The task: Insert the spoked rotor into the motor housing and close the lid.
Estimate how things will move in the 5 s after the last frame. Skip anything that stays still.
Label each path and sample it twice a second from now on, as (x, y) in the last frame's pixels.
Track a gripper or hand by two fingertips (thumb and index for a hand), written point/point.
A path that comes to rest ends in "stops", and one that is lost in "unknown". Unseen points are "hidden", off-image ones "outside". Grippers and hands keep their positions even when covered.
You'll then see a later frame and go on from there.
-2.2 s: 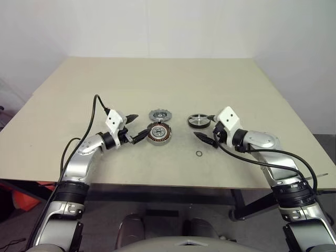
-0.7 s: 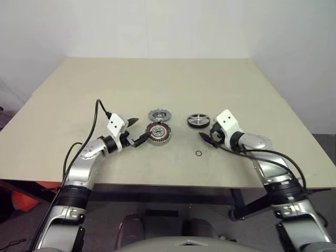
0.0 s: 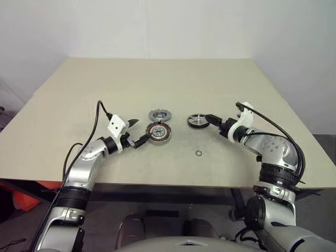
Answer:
spoked rotor: (199, 121) (199, 121) (194, 117) (177, 114) (151, 121) (139, 145) (138, 161) (140, 160) stops
left gripper: (139, 120)/(152, 133) (138, 119)/(152, 133) (137, 119)/(151, 133) (135, 120)/(148, 134) (112, 117)/(128, 128) (86, 112)/(106, 120) (93, 114)/(111, 122) (99, 114)/(117, 123) (109, 115)/(126, 124) (115, 116)/(132, 126) (116, 116)/(132, 126)
right gripper: (205, 117)/(206, 119) (201, 120)/(203, 124) (197, 119)/(199, 122) (181, 116)/(183, 119) (156, 122)/(158, 124) (145, 144)/(147, 145) (143, 158)/(146, 159) (154, 145)/(154, 147) (181, 133)/(175, 139) (198, 143)/(191, 151) (203, 150)/(199, 154)

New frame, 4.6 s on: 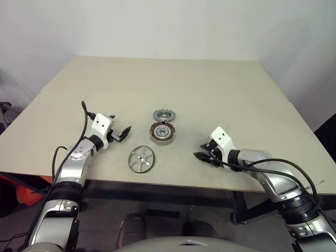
motor housing with copper coils: (162, 133) (162, 133) (162, 133) (162, 133) (163, 134) (159, 133) (159, 133) (159, 131) (164, 128) (170, 125) (170, 125)
grey housing lid: (164, 115) (164, 115) (164, 115) (164, 115) (165, 116) (161, 115) (162, 115) (162, 115) (166, 112) (173, 109) (173, 109)
small black ring: (203, 154) (203, 153) (196, 160) (193, 163) (194, 163) (191, 162) stops
right gripper: (200, 146)/(193, 153) (203, 151)/(201, 154) (196, 157)/(194, 163) (193, 158)/(188, 168) (191, 121)/(183, 130) (169, 122)/(170, 137) (164, 128)/(164, 142) (161, 132)/(161, 144) (170, 129)/(171, 139) (183, 128)/(185, 137) (177, 122)/(177, 137)

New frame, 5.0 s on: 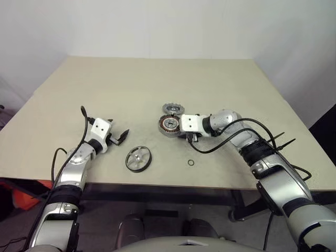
motor housing with copper coils: (170, 125) (170, 125) (170, 126) (170, 127) (179, 132) (182, 134) (178, 137) stops
grey housing lid: (173, 109) (173, 109) (172, 109) (169, 111) (174, 115) (176, 117) (173, 119) stops
small black ring: (191, 162) (191, 162) (191, 162) (191, 162) (191, 162) (191, 162) (191, 162) (191, 162) (191, 163) (191, 159) (192, 142)
left gripper: (113, 119)/(129, 129) (112, 120)/(128, 130) (111, 121)/(128, 131) (112, 122)/(128, 131) (114, 123)/(130, 132) (117, 122)/(132, 132) (116, 122)/(132, 132) (129, 119)/(143, 131) stops
right gripper: (177, 122)/(177, 137) (171, 123)/(171, 140) (169, 124)/(170, 140) (170, 125)/(171, 138) (181, 130)/(184, 143) (184, 132)/(186, 145) (185, 129)/(183, 146) (197, 144)/(193, 161) (195, 150)/(189, 168) (193, 154)/(190, 163) (193, 140)/(191, 145)

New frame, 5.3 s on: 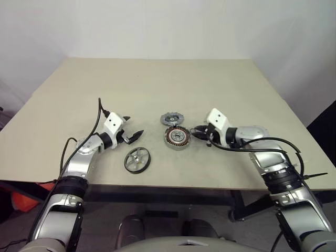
spoked rotor: (138, 160) (138, 160) (138, 160) (138, 160) (138, 160) (138, 160) (138, 160) (138, 160) (140, 161) (143, 160) (144, 155)
small black ring: (193, 131) (178, 135) stops
left gripper: (131, 117)/(144, 130) (130, 118)/(143, 130) (129, 118)/(143, 131) (128, 118)/(142, 130) (128, 118)/(142, 130) (127, 118)/(141, 130) (125, 125)/(138, 136) (119, 151)/(129, 157) (138, 155)/(143, 157) (145, 155)/(148, 155) (144, 154)/(147, 154)
right gripper: (194, 128)/(191, 133) (181, 131)/(179, 138) (180, 128)/(176, 138) (180, 122)/(173, 138) (177, 125)/(173, 134) (177, 129)/(174, 133) (177, 123)/(175, 126) (180, 119)/(177, 121) (180, 118)/(177, 120) stops

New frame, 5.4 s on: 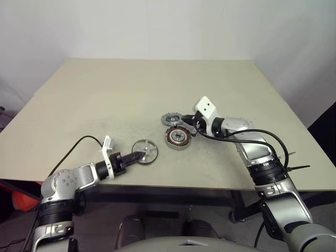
spoked rotor: (145, 152) (155, 142) (162, 137) (163, 133) (163, 133) (161, 126) (160, 118) (149, 106) (201, 112) (222, 129) (231, 143)
left gripper: (143, 153)/(146, 153) (149, 137)/(152, 136) (153, 131)/(156, 130) (151, 134)/(154, 133) (154, 131)/(156, 130) (157, 134)/(160, 133) (161, 137)/(164, 136) (164, 140)/(167, 140) (157, 138)/(159, 137) (149, 135)/(152, 134) (149, 135)/(152, 134)
right gripper: (183, 117)/(181, 118) (196, 116)/(193, 118) (208, 118)/(206, 119) (205, 118)/(202, 120) (204, 118)/(202, 120) (203, 118)/(201, 120) (203, 118)/(200, 120) (202, 119)/(200, 120) (202, 120)/(199, 122) (202, 122)/(200, 124) (213, 127)/(212, 129)
human hand: outside outside outside outside outside outside outside (156, 99)/(151, 99) (197, 106)/(190, 109) (226, 122)/(218, 121) (236, 129)/(225, 126)

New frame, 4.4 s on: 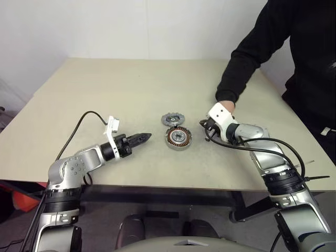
spoked rotor: (219, 126) (231, 143) (231, 143) (231, 143) (229, 142) (221, 121) (202, 125) (181, 135) (177, 136) (178, 133) (178, 132)
left gripper: (149, 135)/(152, 134) (149, 135)/(151, 134) (152, 136)/(155, 135) (154, 139)/(157, 138) (153, 139)/(156, 138) (153, 139)/(155, 138) (149, 140)/(151, 140) (144, 142)/(146, 141) stops
right gripper: (202, 121)/(199, 123) (206, 125)/(203, 127) (243, 135)/(245, 139) (245, 144)/(247, 147) (230, 143)/(232, 146) (222, 121)/(223, 125) (203, 125)/(205, 128) (181, 135)/(183, 138) (178, 135)/(179, 138) (178, 132)/(180, 135) (179, 130)/(181, 133)
human hand: (223, 120)/(216, 120) (236, 129)/(225, 126) outside outside outside outside outside outside outside outside outside

